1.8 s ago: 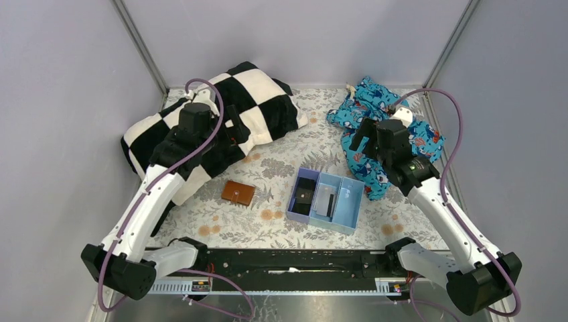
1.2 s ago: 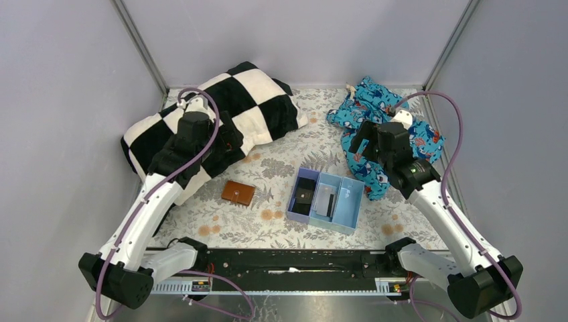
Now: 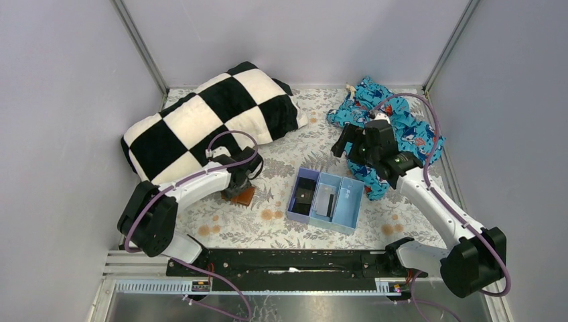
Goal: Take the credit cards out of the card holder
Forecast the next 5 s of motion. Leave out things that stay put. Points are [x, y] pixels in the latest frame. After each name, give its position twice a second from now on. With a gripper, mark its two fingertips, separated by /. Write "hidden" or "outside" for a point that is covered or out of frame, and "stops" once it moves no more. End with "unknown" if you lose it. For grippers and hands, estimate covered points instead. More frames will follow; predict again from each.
brown leather card holder: [240, 193] [239, 193] [261, 188] [257, 192] [253, 195] [252, 196] [255, 196] [259, 195] stops
robot's left gripper: [229, 195]/[240, 188] [235, 192]/[235, 192] [263, 186]/[263, 186] [250, 182]/[250, 182] [239, 183]/[239, 183] [240, 182]/[240, 182] [245, 180]/[245, 180] [242, 177]/[242, 177] [227, 187]/[227, 187] [218, 172]/[240, 160] [253, 182]/[266, 175]
robot's right gripper: [333, 148]/[356, 154] [331, 149]/[354, 156] [326, 150]/[349, 156] [283, 171]/[300, 166] [266, 186]/[281, 179] [253, 193]/[270, 185] [247, 197]/[265, 190] [251, 196]/[269, 191] [260, 189]/[279, 186] [269, 183]/[278, 180] [270, 185]/[272, 185]

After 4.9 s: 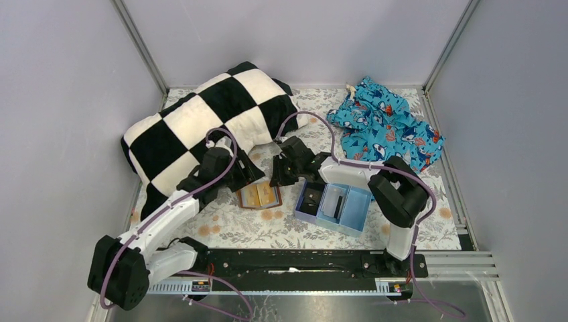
robot's left gripper: [251, 181]/[264, 174] [256, 198]/[266, 191] [258, 197]/[263, 193] [256, 190]/[263, 186] [254, 192]/[259, 188] [255, 193]/[260, 189] [253, 192]/[259, 187] [253, 194]/[258, 189] [253, 196]/[258, 192] stops

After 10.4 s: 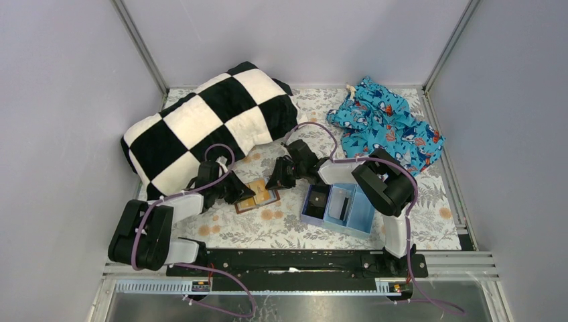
gold credit card: [259, 191] [260, 190] [258, 191] [255, 191] [254, 190] [256, 190] [257, 189] [256, 189] [256, 181] [260, 166] [262, 166]
robot's left gripper: [253, 195]/[254, 193] [256, 192]/[256, 192] [252, 192]/[252, 192] [247, 194]/[247, 194] [248, 192]/[248, 192] [251, 191]/[251, 191] [254, 191]/[254, 190] [257, 189]/[257, 189] [248, 175]/[248, 175] [257, 166]/[257, 166] [260, 166]/[260, 166]
robot's right gripper: [267, 187]/[269, 187] [268, 185]/[271, 185] [269, 185]/[271, 185] [269, 183]/[272, 184] [270, 182]/[275, 183] [265, 187]/[269, 188] [262, 188]/[266, 188] [262, 189]/[265, 189] [264, 171]/[273, 173] [269, 168]/[272, 173] [265, 173]/[264, 175]

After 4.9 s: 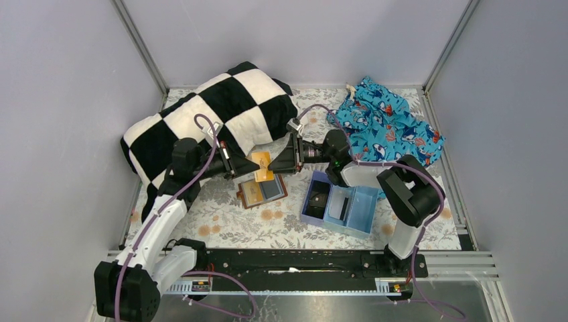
gold credit card: [262, 166] [263, 166] [321, 156] [354, 186] [364, 195] [365, 200] [360, 215] stops
robot's left gripper: [260, 166]/[260, 166] [260, 167]/[260, 167] [253, 166]/[261, 161] [254, 165]/[262, 161] [255, 167]/[263, 163] [257, 167]/[264, 163] [258, 168]/[265, 164] [254, 172]/[262, 167] [240, 191]/[250, 184] stops
robot's right gripper: [267, 171]/[267, 173] [262, 178]/[262, 178] [317, 164]/[317, 164] [356, 200]/[356, 200] [360, 204]/[360, 204] [364, 208]/[364, 208] [353, 210]/[366, 217] [351, 180]/[362, 184] [287, 176]/[298, 176] [276, 179]/[287, 180] [271, 181]/[281, 182]

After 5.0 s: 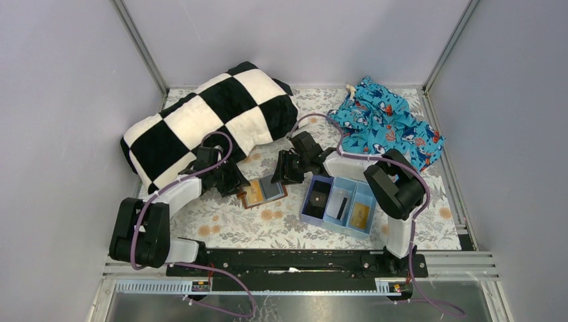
robot's left gripper: [240, 190]/[249, 184] [240, 191]/[250, 184] [238, 190]/[249, 183] [223, 172]/[237, 163] [243, 182]/[254, 173] [244, 192]/[255, 183] [247, 189]/[257, 181] [244, 185]/[256, 178] [252, 188]/[264, 182] [252, 189]/[264, 182] [236, 167]/[250, 159]
robot's right gripper: [271, 181]/[281, 182] [267, 183]/[277, 185] [255, 183]/[263, 185] [246, 187]/[254, 189] [272, 174]/[279, 176] [274, 182]/[282, 183] [276, 180]/[285, 181] [272, 180]/[280, 181] [272, 183]/[281, 184] [269, 184]/[277, 186] [252, 187]/[258, 187]

